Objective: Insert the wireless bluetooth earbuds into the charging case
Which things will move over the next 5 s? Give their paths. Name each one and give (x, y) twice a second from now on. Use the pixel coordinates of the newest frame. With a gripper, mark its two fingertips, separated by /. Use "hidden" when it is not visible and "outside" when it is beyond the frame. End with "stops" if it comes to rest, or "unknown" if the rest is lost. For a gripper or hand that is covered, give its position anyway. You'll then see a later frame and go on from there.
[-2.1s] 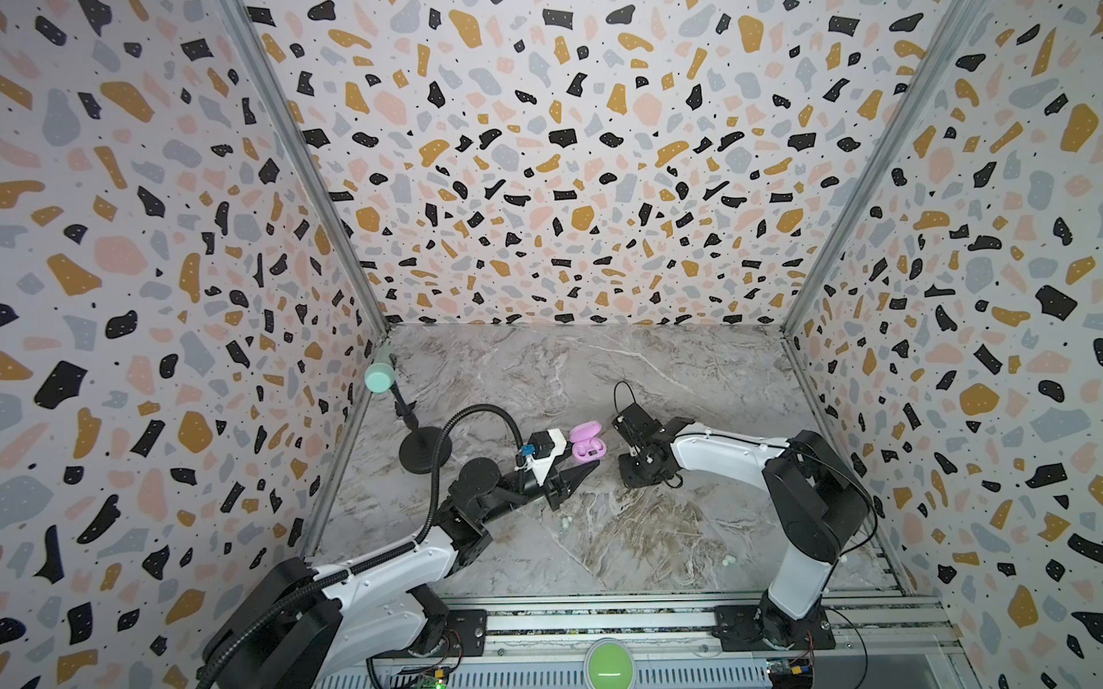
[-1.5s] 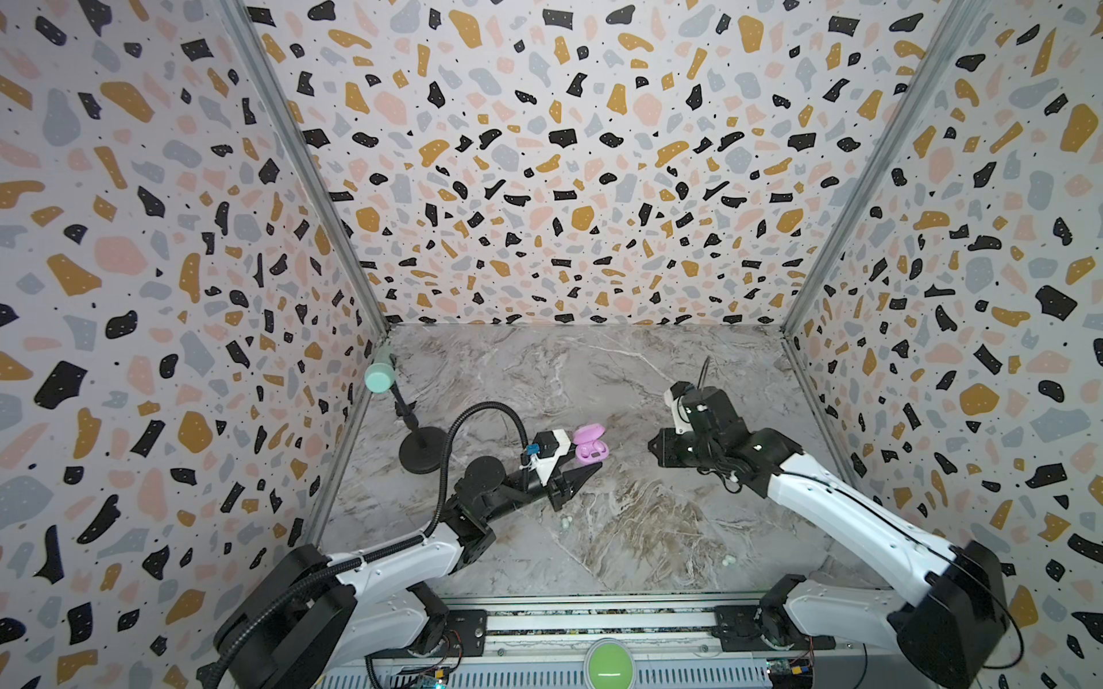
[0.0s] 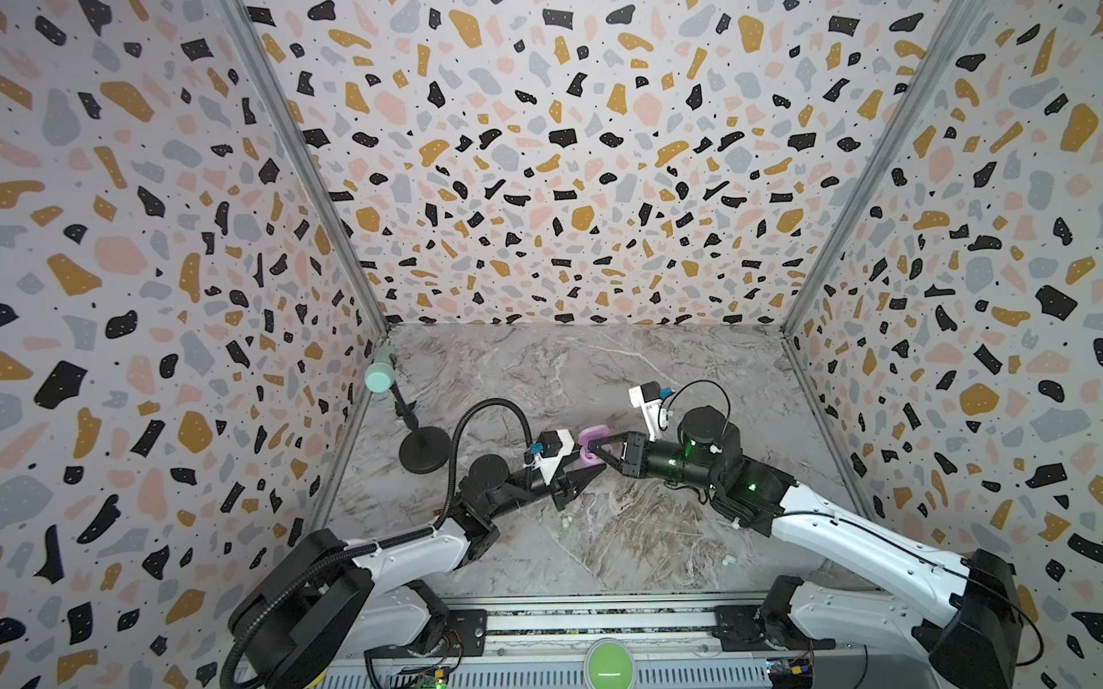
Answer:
robot's left gripper: (596, 448)/(605, 466) (596, 447)/(605, 466) (596, 448)/(605, 466) (596, 449)/(605, 467) (596, 449)/(605, 467) (596, 449)/(606, 467) (597, 449)/(606, 468) (597, 449)/(606, 468) (597, 449)/(606, 468) (594, 443)/(608, 469) (576, 429)/(606, 467)
robot's right gripper: (589, 445)/(591, 446) (584, 446)/(587, 446) (585, 448)/(588, 449) (588, 447)/(597, 448) (593, 444)/(605, 444) (591, 410)/(613, 409) (588, 424)/(605, 422) (592, 446)/(608, 444) (576, 460)/(604, 454) (581, 457)/(605, 452) (649, 449)/(664, 450)

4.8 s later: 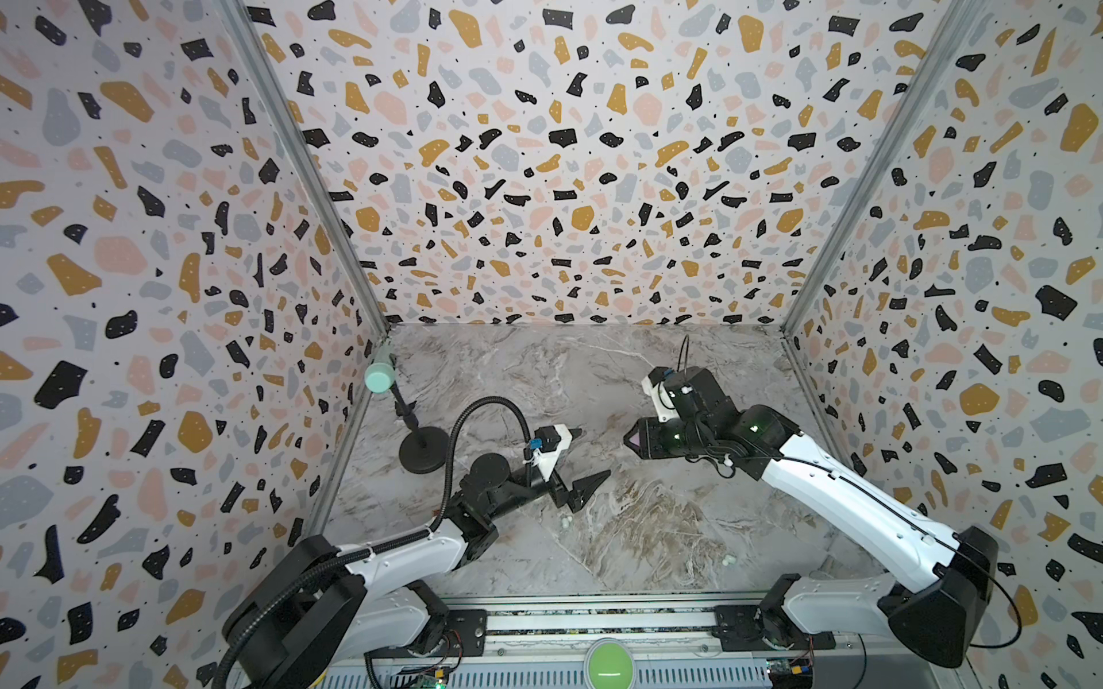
pink charging case: hidden hidden hidden (664, 517) (679, 525) hidden hidden hidden (693, 512) stops
robot's left gripper: (582, 432)/(609, 472) (572, 427)/(603, 464) (571, 428)/(602, 464) (571, 428)/(602, 464) (571, 429)/(602, 465) (570, 428)/(601, 464) (567, 427)/(599, 462) (561, 428)/(596, 460) (523, 430)/(566, 447) (466, 443)/(513, 438) (454, 461)/(499, 451)
robot's right gripper: (624, 440)/(640, 439) (655, 471)/(669, 472) (646, 492)/(659, 493) (642, 497)/(662, 499) (658, 504)/(684, 504) (662, 536)/(698, 532) (681, 530)/(721, 528) (664, 505)/(705, 507) (613, 500)/(648, 489) (557, 504)/(581, 478) (529, 503)/(547, 472)

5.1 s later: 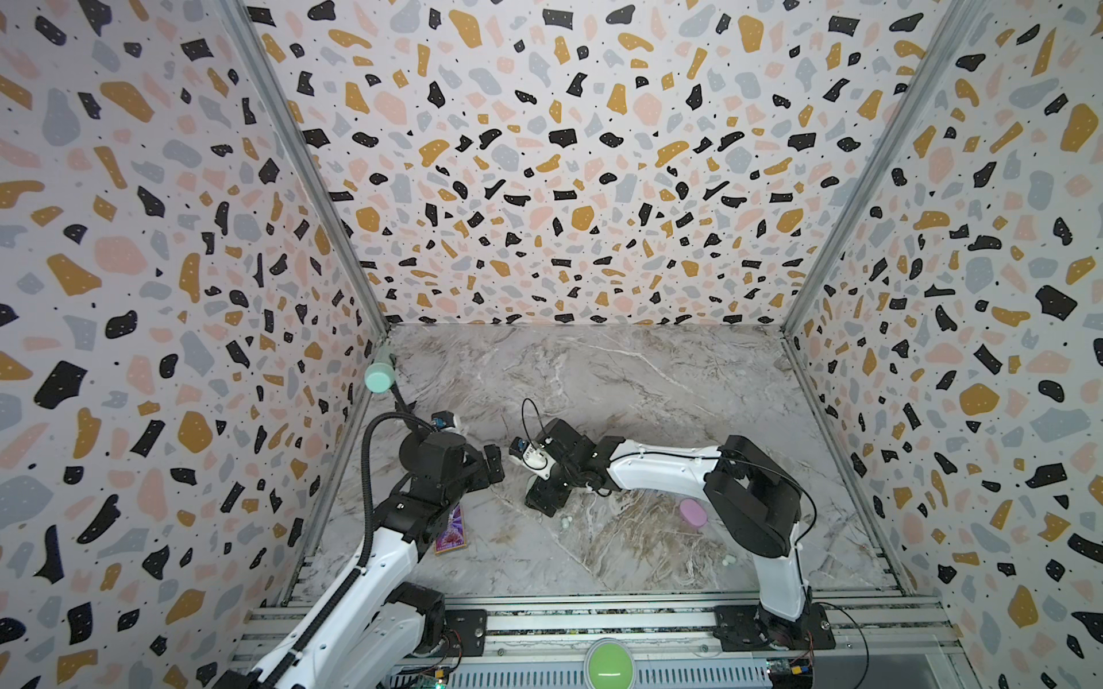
robot's left gripper: (453, 461)/(498, 451) (453, 462)/(497, 451) (453, 462)/(497, 451) (458, 459)/(502, 449) (461, 457)/(504, 447) (462, 456)/(505, 447) (463, 456)/(506, 448) (476, 454)/(519, 452) (543, 455)/(580, 478) (599, 465)/(627, 506) (622, 463)/(641, 495)
robot's right gripper: (526, 505)/(543, 473) (526, 499)/(539, 476) (549, 470)/(567, 455) (567, 472)/(593, 459) (568, 469)/(593, 451) (569, 475)/(593, 458) (570, 471)/(590, 457) (576, 468)/(595, 454) (609, 458)/(633, 448) (623, 466)/(649, 461) (618, 471)/(642, 467)

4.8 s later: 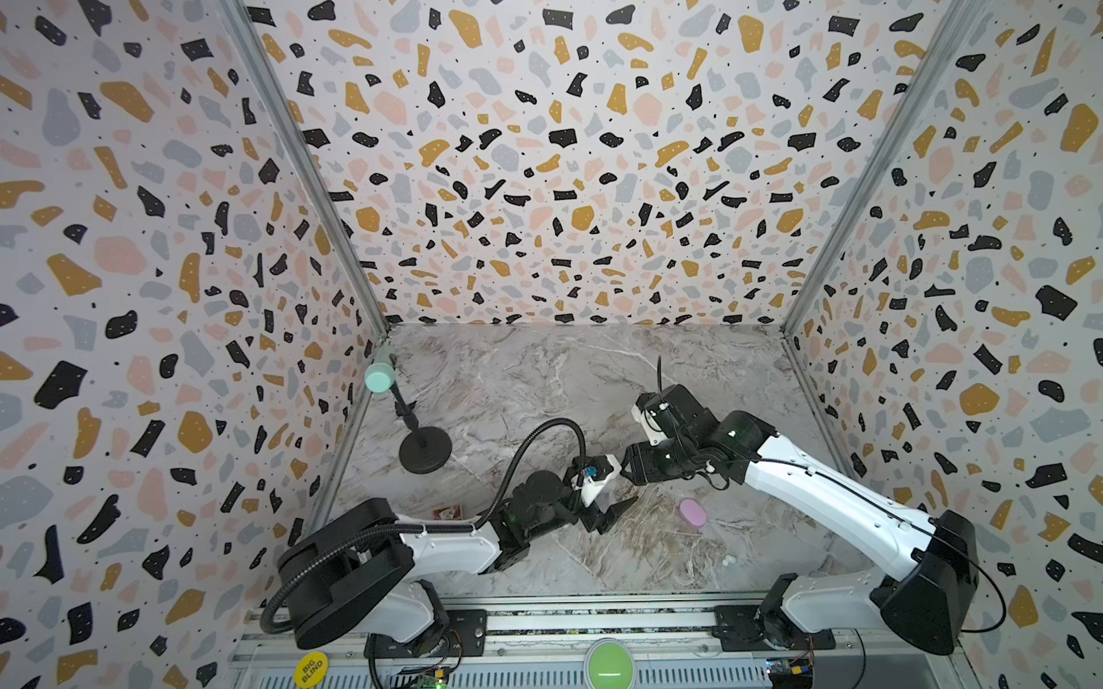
robot's left gripper: (614, 463)/(637, 499) (627, 461)/(644, 490) (629, 461)/(644, 485) (628, 458)/(646, 484) (626, 459)/(644, 487) (628, 462)/(642, 485) (629, 465)/(641, 484) (629, 465)/(640, 484) (630, 462)/(641, 481) (625, 478)/(635, 497) (634, 498)/(640, 521)
robot's right gripper: (621, 471)/(646, 467) (614, 472)/(639, 469) (615, 472)/(640, 469) (614, 472)/(639, 470) (614, 472)/(639, 471) (614, 473)/(639, 472) (615, 475)/(639, 474) (614, 475)/(640, 474) (613, 474)/(648, 473) (629, 461)/(668, 462) (648, 485)/(677, 461)

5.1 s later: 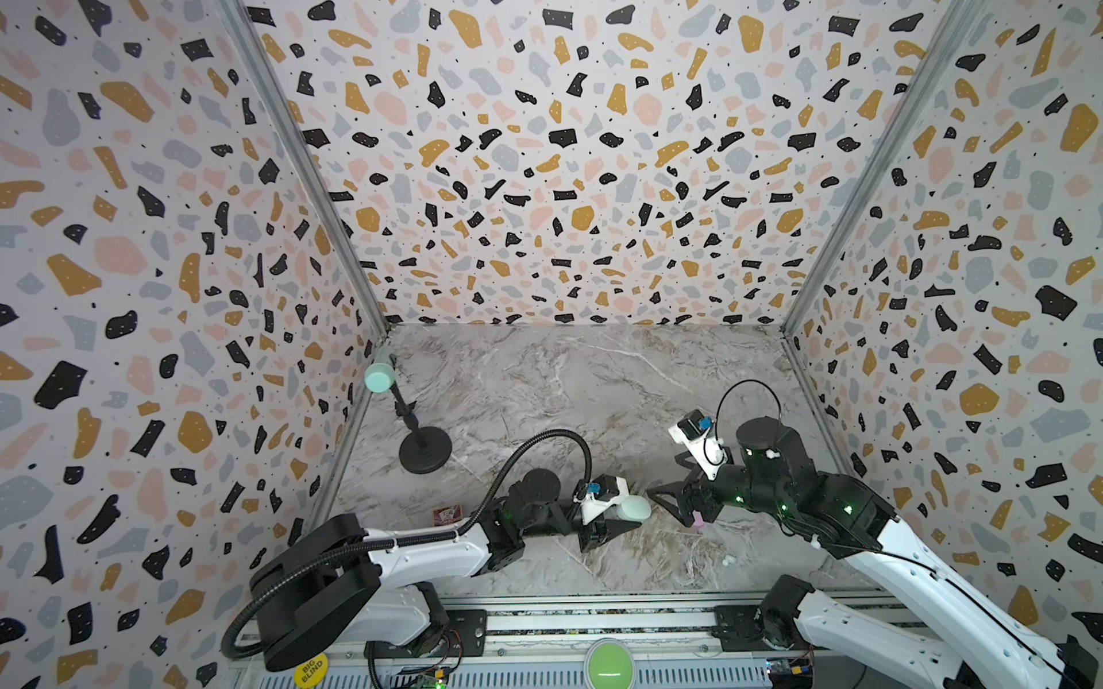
mint green charging case: (632, 508) (628, 497) (627, 493) (624, 489) (626, 489) (620, 477) stops
robot's left gripper: (634, 501)/(639, 523) (630, 492)/(635, 514) (630, 491)/(634, 512) (627, 487)/(632, 508) (630, 492)/(634, 513) (622, 479)/(628, 500) stops
robot's right gripper: (648, 492)/(674, 462) (631, 510)/(648, 468) (629, 505)/(646, 466) (631, 494)/(652, 457) (636, 475)/(661, 441) (644, 473)/(675, 440) (665, 477)/(707, 482) (703, 534)/(737, 559) (706, 539)/(739, 567) (702, 534)/(730, 559) (699, 532)/(725, 552)

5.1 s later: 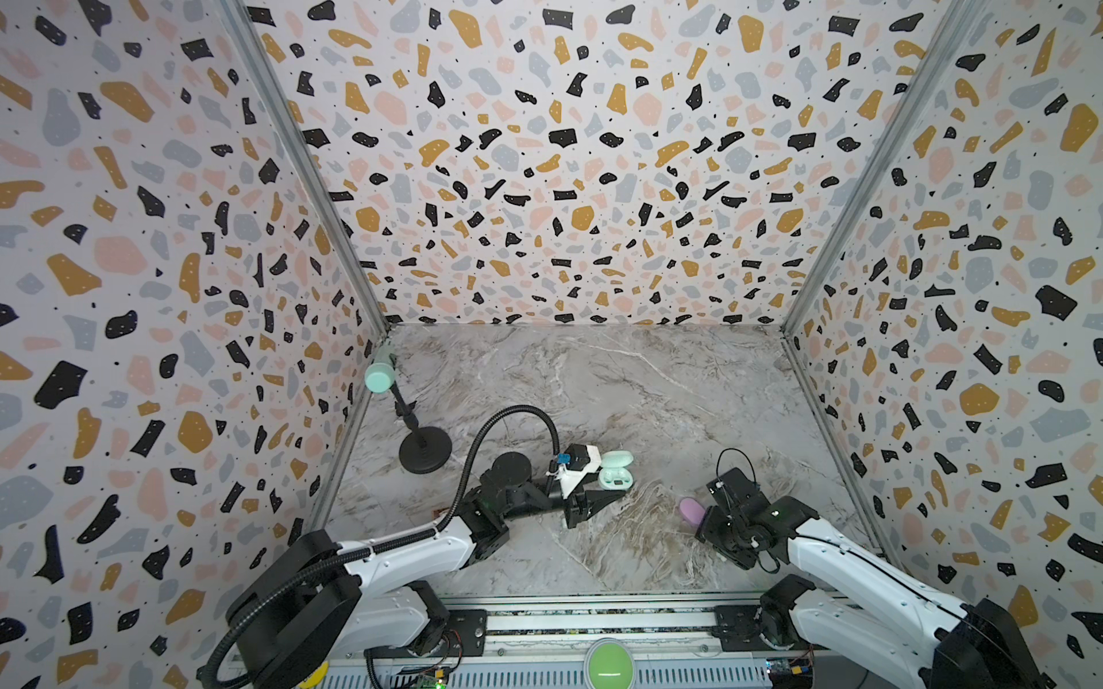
mint green charging case: (615, 470) (614, 469) (612, 469) (612, 469) (613, 469) (621, 465) (629, 464) stops
robot's left gripper: (618, 472)/(624, 493) (616, 471)/(623, 492) (614, 470)/(622, 491) (614, 470)/(621, 491) (615, 470)/(622, 490) (621, 467)/(628, 488) (634, 465)/(638, 487) (639, 466)/(643, 488) stops
robot's right gripper: (700, 534)/(725, 552) (707, 544)/(724, 553) (709, 550)/(716, 555) (707, 553)/(713, 557) (696, 524)/(701, 527) (673, 458)/(677, 460) (666, 449)/(669, 448) (657, 462)/(658, 460) (642, 470)/(644, 467) stops

